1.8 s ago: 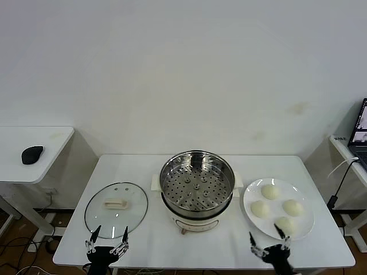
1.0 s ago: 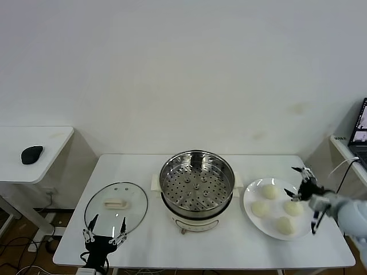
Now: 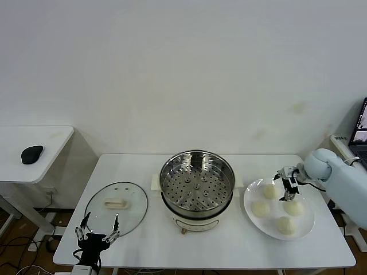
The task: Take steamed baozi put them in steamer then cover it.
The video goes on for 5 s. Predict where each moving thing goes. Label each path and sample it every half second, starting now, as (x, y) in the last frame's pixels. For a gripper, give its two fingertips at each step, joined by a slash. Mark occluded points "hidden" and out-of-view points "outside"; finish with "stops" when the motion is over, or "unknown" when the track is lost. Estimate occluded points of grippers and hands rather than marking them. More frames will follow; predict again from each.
white steamed bun: (270, 192) (270, 192) (270, 192) (271, 191) (270, 173) (245, 151) (222, 149) (210, 157) (197, 166) (195, 167) (195, 167)
robot's left gripper: (90, 212)/(118, 215) (88, 211)/(116, 214) (88, 211)/(116, 214) (88, 210)/(116, 213) (90, 208)/(118, 211) (88, 207)/(116, 210) (84, 208)/(112, 210) (82, 209)/(110, 212) (81, 209)/(109, 211) (79, 205)/(107, 208) (77, 204)/(106, 207)
robot's right gripper: (275, 182)/(280, 201) (273, 182)/(278, 201) (271, 184)/(275, 200) (273, 185)/(276, 197) (271, 161)/(274, 173) (232, 139)/(239, 151) (196, 150)/(207, 159) (189, 163)/(202, 169) (187, 162)/(205, 170) (209, 147)/(223, 165) (255, 159)/(263, 181)

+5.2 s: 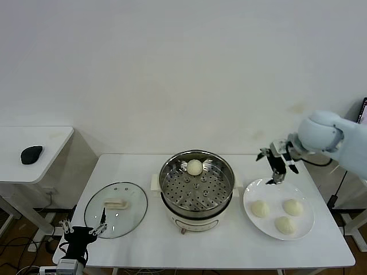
white steamed bun: (260, 209) (260, 209) (260, 209) (259, 208) (260, 205) (262, 186) (231, 161) (195, 167) (180, 177) (178, 182) (178, 182)
robot's right gripper: (263, 168)/(271, 190) (269, 187)/(275, 207) (263, 197)/(269, 218) (258, 201)/(262, 218) (263, 199)/(266, 212) (261, 168)/(264, 183) (220, 152)/(222, 168) (190, 163)/(191, 178) (179, 172)/(180, 188) (186, 164)/(187, 184) (233, 161)/(239, 183)

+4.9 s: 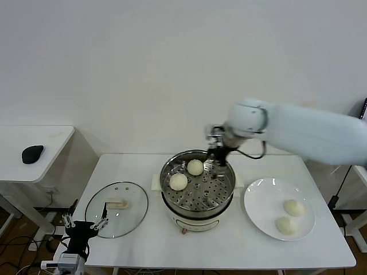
white steamed bun: (286, 225) (286, 225) (286, 225) (286, 225) (286, 225) (286, 225) (282, 200) (249, 160) (218, 173) (198, 187) (196, 196)
robot's left gripper: (79, 199)/(107, 202) (79, 199)/(107, 203) (79, 201)/(107, 205) (77, 203)/(105, 206) (77, 203)/(105, 206) (77, 204)/(105, 206) (80, 202)/(107, 205) (78, 201)/(106, 204) (74, 201)/(103, 203) (72, 203)/(100, 204) (70, 203)/(99, 205)
robot's right gripper: (222, 159)/(226, 180) (271, 182)/(279, 205) (292, 207)/(301, 231) (288, 213)/(296, 236) (286, 217)/(292, 236) (287, 218)/(292, 233) (279, 185)/(283, 200) (240, 154)/(245, 169) (203, 170)/(213, 183) (190, 185)/(204, 194) (188, 191)/(207, 199)

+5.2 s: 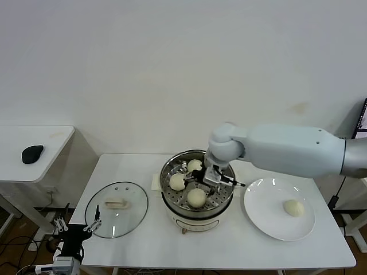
white steamed bun: (293, 207) (293, 207) (293, 207) (293, 207) (293, 207) (293, 207) (293, 207) (292, 198) (274, 176) (246, 176) (218, 176)
robot's left gripper: (70, 202)/(99, 204) (71, 199)/(100, 201) (74, 197)/(103, 200) (74, 199)/(102, 202) (73, 200)/(101, 203) (72, 201)/(100, 203) (71, 200)/(100, 203) (69, 199)/(98, 202) (75, 196)/(103, 199) (76, 197)/(104, 200) (73, 199)/(101, 201)
robot's right gripper: (188, 186)/(209, 196) (216, 160)/(232, 179) (273, 167)/(281, 190) (301, 185)/(307, 207) (302, 197)/(307, 218) (298, 198)/(302, 218) (296, 201)/(299, 215) (297, 193)/(300, 207) (271, 161)/(273, 177) (230, 156)/(231, 171) (215, 169)/(217, 184)

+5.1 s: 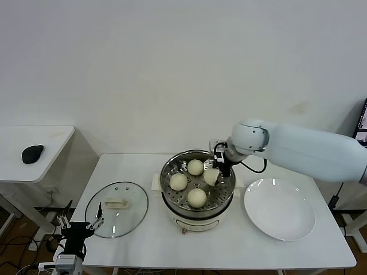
robot's left gripper: (73, 200)/(101, 202) (72, 199)/(101, 201) (73, 199)/(101, 201) (75, 199)/(103, 200) (78, 196)/(107, 198) (84, 200)/(104, 212) (103, 203)/(110, 217) (111, 193)/(115, 207) (115, 184)/(117, 198) (115, 185)/(117, 193) (114, 189)/(115, 190)
robot's right gripper: (216, 170)/(217, 185) (215, 171)/(217, 187) (215, 163)/(216, 185) (218, 147)/(211, 169) (243, 141)/(223, 156) (306, 180)/(279, 184) (346, 206)/(315, 202) (359, 218)/(327, 211) (360, 222)/(328, 215) (356, 223)/(324, 217) (351, 224)/(320, 218)

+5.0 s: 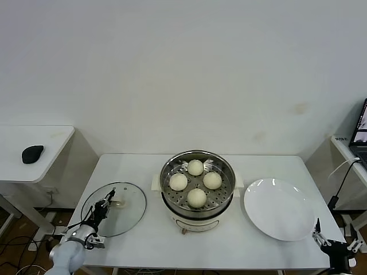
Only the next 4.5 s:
glass lid with cream handle: (114, 209) (96, 201) (109, 180) (152, 177) (183, 177) (196, 179) (198, 181) stops
robot's left gripper: (114, 189)/(115, 190) (96, 178)/(97, 180) (103, 155)/(104, 157) (150, 152)/(151, 153) (182, 151)/(183, 152) (196, 154)/(196, 155) (201, 156)/(201, 158) (201, 154)/(202, 164) (181, 161)/(189, 180) (122, 192)/(147, 204)
robot's right gripper: (351, 224)/(320, 218) (339, 220)/(309, 216) (326, 219)/(297, 217) (312, 216)/(285, 216) (307, 217)/(280, 217) (306, 218)/(280, 219) (304, 218)/(278, 219) (303, 220)/(277, 220) (301, 220)/(275, 221) (295, 219)/(269, 221)

